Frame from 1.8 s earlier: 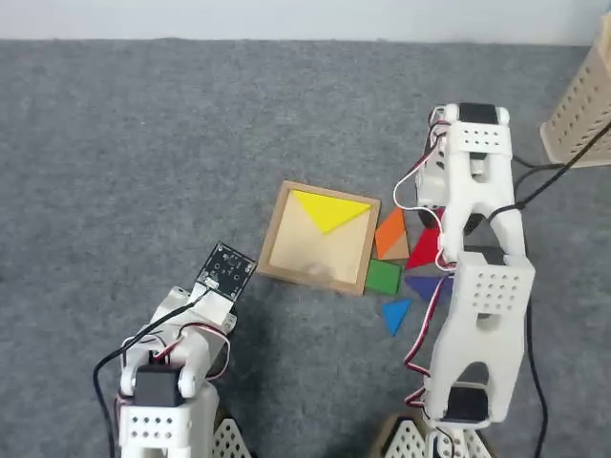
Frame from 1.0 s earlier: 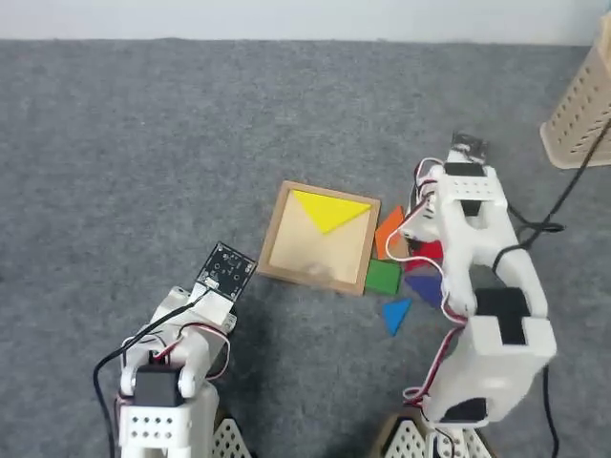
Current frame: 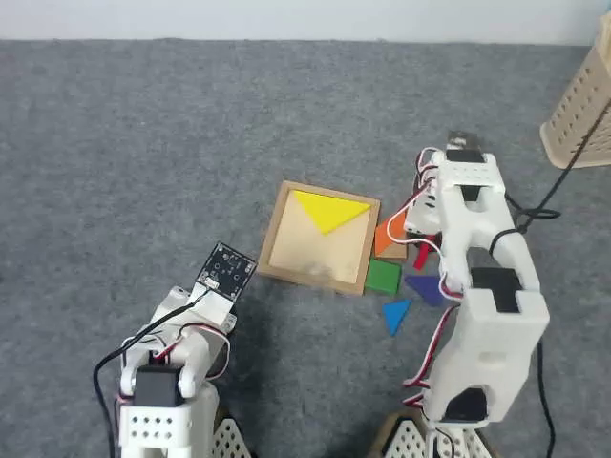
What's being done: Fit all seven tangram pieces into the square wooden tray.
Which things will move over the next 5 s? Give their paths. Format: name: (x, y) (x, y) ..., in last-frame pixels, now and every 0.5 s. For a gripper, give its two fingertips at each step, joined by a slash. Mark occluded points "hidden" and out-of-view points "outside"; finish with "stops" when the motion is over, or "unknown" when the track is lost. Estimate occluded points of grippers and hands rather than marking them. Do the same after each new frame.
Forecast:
red large triangle: (436, 240) (376, 230) (317, 221) (305, 219) (304, 218) (303, 219) (302, 219) (296, 229) stops
right gripper: (423, 236)/(455, 239) (362, 229)/(396, 230) (301, 223)/(336, 222) (289, 222)/(327, 221) (304, 207)/(341, 203) (312, 220)/(346, 211) (317, 220)/(348, 213) (311, 237)/(342, 227) (337, 231)/(367, 224) (363, 243)/(392, 233) (388, 255)/(418, 243)

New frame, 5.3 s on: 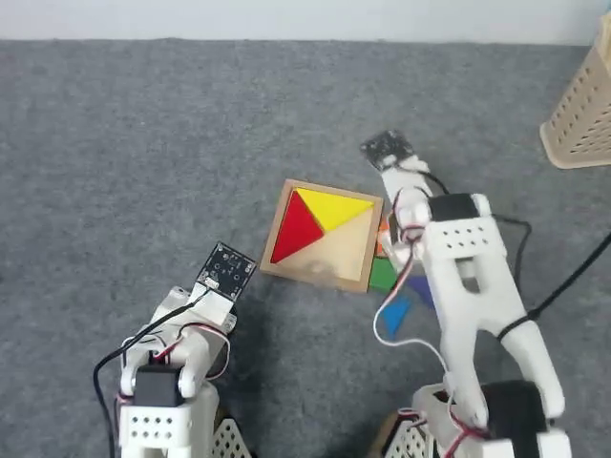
orange parallelogram: (393, 230) (398, 224) (403, 219) (405, 215) (403, 216) (410, 221) (392, 228) (363, 234) (349, 236) (331, 246) (318, 258)
right gripper: (404, 262)/(433, 248) (410, 254)/(438, 236) (416, 246)/(443, 224) (406, 220)/(441, 212) (388, 202)/(424, 215) (397, 208)/(426, 219) (382, 219)/(407, 221) (353, 227)/(377, 224) (337, 229)/(362, 226) (322, 241)/(344, 232) (310, 260)/(328, 244)

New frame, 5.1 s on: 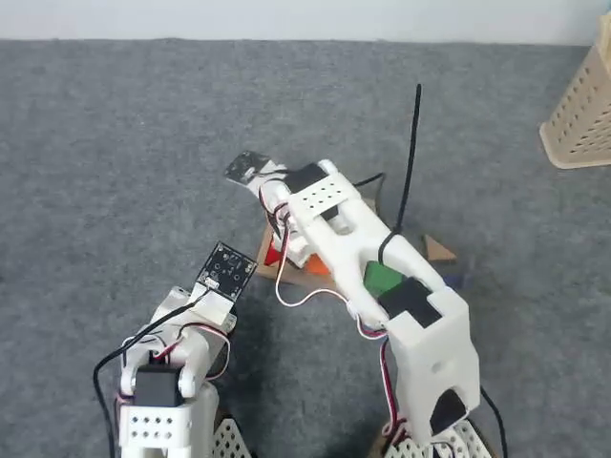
orange parallelogram: (316, 260) (317, 261) (317, 261) (317, 261) (316, 261) (308, 263) (304, 264) (308, 265) (312, 265) (316, 266) (317, 268)
green square: (383, 279) (383, 279) (383, 279) (389, 276) (394, 275) hidden hidden hidden hidden (395, 275) (395, 274)
right gripper: (308, 264)/(326, 246) (311, 270)/(327, 247) (311, 270)/(327, 245) (315, 251)/(334, 231) (319, 240)/(340, 223) (317, 260)/(338, 243) (320, 273)/(340, 257) (339, 261)/(361, 248) (359, 248)/(382, 240) (380, 246)/(404, 239) (404, 261)/(428, 248)

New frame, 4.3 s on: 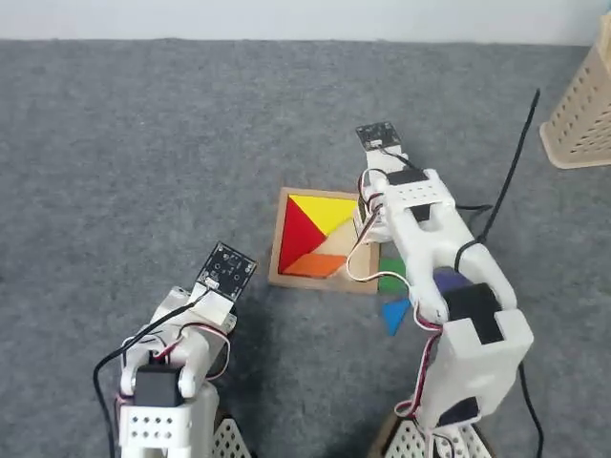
right gripper: (370, 240)/(394, 235) (395, 255)/(418, 244) (419, 270)/(442, 254) (427, 270)/(450, 253) (424, 261)/(447, 246) (409, 250)/(429, 238) (362, 236)/(382, 227) (322, 229)/(343, 226) (309, 219)/(330, 222) (307, 210)/(332, 210) (316, 231)/(335, 226)

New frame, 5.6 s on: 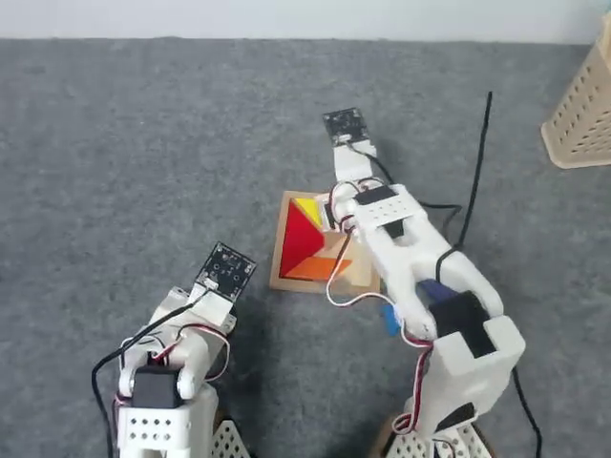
tan small triangle: (332, 241) (336, 242) (337, 245) hidden (331, 252) (325, 255) (325, 255) hidden hidden (325, 255) (325, 255)
right gripper: (334, 232)/(349, 228) (338, 233)/(353, 229) (336, 247)/(352, 243) (340, 254)/(355, 249) (346, 253)/(362, 249) (325, 266)/(340, 260) (332, 283)/(347, 277) (320, 295)/(334, 286) (319, 288)/(335, 280) (400, 296)/(420, 283) (396, 309)/(419, 287)

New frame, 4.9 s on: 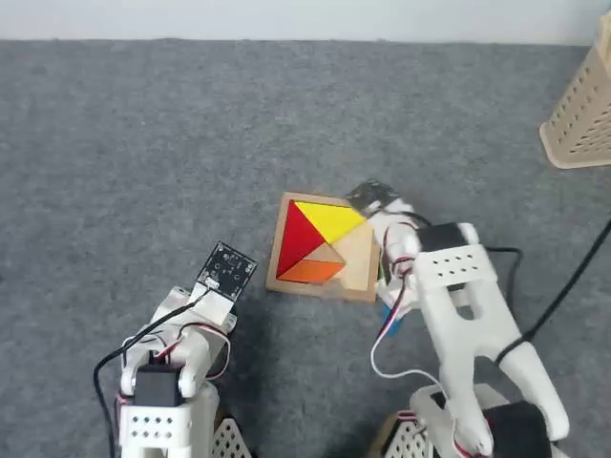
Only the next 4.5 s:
green square: (396, 274) hidden hidden hidden (410, 260) (352, 249) (349, 251) stops
right gripper: (398, 311)/(421, 291) (390, 301)/(411, 273) (389, 291)/(406, 260) (403, 285)/(416, 258) (400, 257)/(422, 240) (340, 251)/(362, 233) (334, 255)/(357, 235) (335, 241)/(359, 224) (346, 249)/(365, 237) (349, 255)/(366, 244)

